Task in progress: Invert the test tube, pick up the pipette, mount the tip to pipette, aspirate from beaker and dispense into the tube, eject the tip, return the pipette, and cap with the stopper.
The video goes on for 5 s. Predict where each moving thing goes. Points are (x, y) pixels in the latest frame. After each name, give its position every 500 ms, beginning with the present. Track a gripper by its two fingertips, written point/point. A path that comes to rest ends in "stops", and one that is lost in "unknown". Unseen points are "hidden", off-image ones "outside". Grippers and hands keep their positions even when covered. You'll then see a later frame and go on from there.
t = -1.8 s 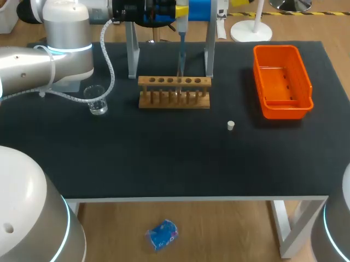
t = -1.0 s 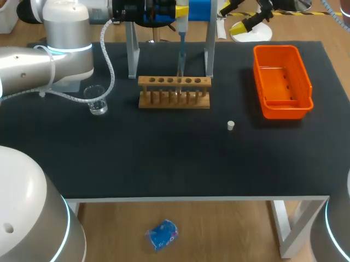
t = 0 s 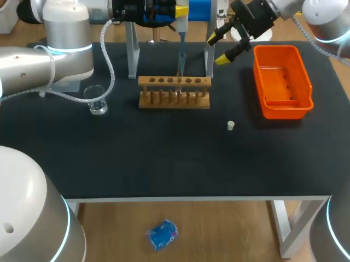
white and blue pipette: (182, 12) (182, 12) (183, 11) (184, 10) (182, 5) (179, 2) stops
clear pipette tip: (182, 67) (182, 67) (182, 66) (182, 65) (181, 60) (179, 55) (179, 52) (180, 50) (180, 47) (180, 41) (180, 31)
robot's left gripper: (188, 3)/(189, 7) (188, 3)/(189, 7) (188, 3)/(189, 7) (189, 0)/(190, 5) outside outside outside outside outside outside outside

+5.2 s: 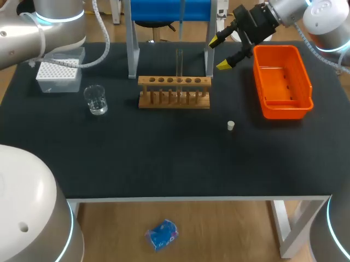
white and blue pipette: (183, 0) (192, 0) (199, 0) (206, 7) (208, 14) (206, 21) (202, 41) (201, 53) (202, 57) stops
clear pipette tip: (180, 31) (188, 28) (193, 38) (198, 60) (199, 73) (197, 79) (196, 95) (198, 105) stops
robot's left gripper: outside outside outside outside outside/(217, 6) (214, 8)/(215, 15) (207, 32)/(208, 38) (208, 45)/(209, 51) stops
robot's right gripper: (216, 68)/(209, 49) (221, 61)/(213, 41) (233, 58)/(226, 37) (231, 77)/(223, 54) (232, 84)/(227, 59) (231, 87)/(226, 66) (225, 87)/(219, 67) (214, 75)/(207, 54) (204, 75)/(196, 54) (197, 71)/(191, 54) (194, 68)/(190, 57)

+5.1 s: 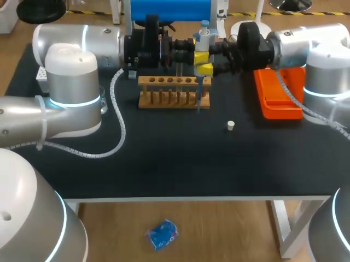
white and blue pipette: (202, 58) (201, 58) (201, 58) (216, 56) (239, 52) (272, 43) (294, 33) (301, 29) stops
clear pipette tip: (199, 106) (196, 106) (196, 106) (209, 105) (228, 102) (257, 92) (278, 81) (284, 76) stops
robot's left gripper: (208, 47)/(209, 53) (207, 47)/(208, 53) (208, 47)/(208, 53) (204, 35)/(208, 56) (203, 35)/(207, 56) (203, 35)/(207, 56) (203, 35)/(207, 56) (203, 35)/(207, 56) (203, 35)/(207, 56) (206, 28)/(211, 49) outside/(241, 18)
robot's right gripper: (195, 68)/(190, 56) (192, 66)/(190, 60) (193, 66)/(190, 60) (198, 65)/(196, 60) (229, 61)/(227, 55) (262, 53)/(260, 47) (286, 41)/(284, 36) (291, 38)/(289, 33) stops

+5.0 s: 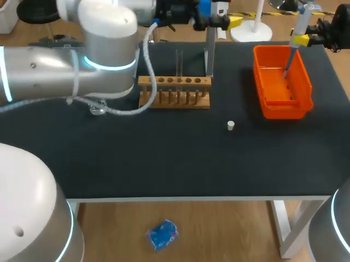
robot's left gripper: outside/(241, 18) outside/(263, 11) outside/(261, 12) outside/(270, 12) outside outside outside outside outside outside (307, 3)/(307, 3)

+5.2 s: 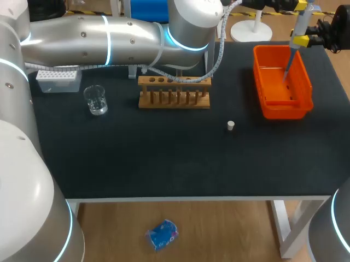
clear pipette tip: (285, 76) (284, 78) (275, 84) (265, 89) (257, 93) stops
robot's left gripper: (307, 4)/(307, 4) (308, 6)/(308, 6) (306, 7)/(306, 7) (306, 9)/(306, 9) (305, 10)/(305, 10) outside outside outside outside outside outside

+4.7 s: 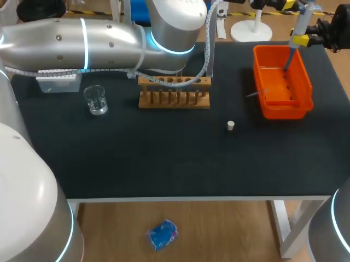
white and blue pipette: (301, 29) (299, 23) (294, 19) (290, 28) (286, 38) (272, 50) (263, 58) (259, 63) (233, 73) (220, 74) (208, 72)
robot's left gripper: outside outside outside/(273, 3) outside/(273, 3) outside/(267, 14) (228, 10)/(241, 32) (206, 19)/(221, 42) (205, 20)/(220, 42) (184, 31)/(198, 53) (169, 38)/(182, 59) (172, 43)/(182, 65)
robot's right gripper: (291, 38)/(289, 33) (289, 33)/(286, 27) (284, 29)/(282, 23) (285, 31)/(282, 25) (277, 45)/(275, 39) (260, 62)/(258, 56) (250, 68)/(248, 62) (250, 70)/(248, 63) (224, 85)/(222, 79) (209, 83)/(207, 77) (203, 87)/(200, 81)

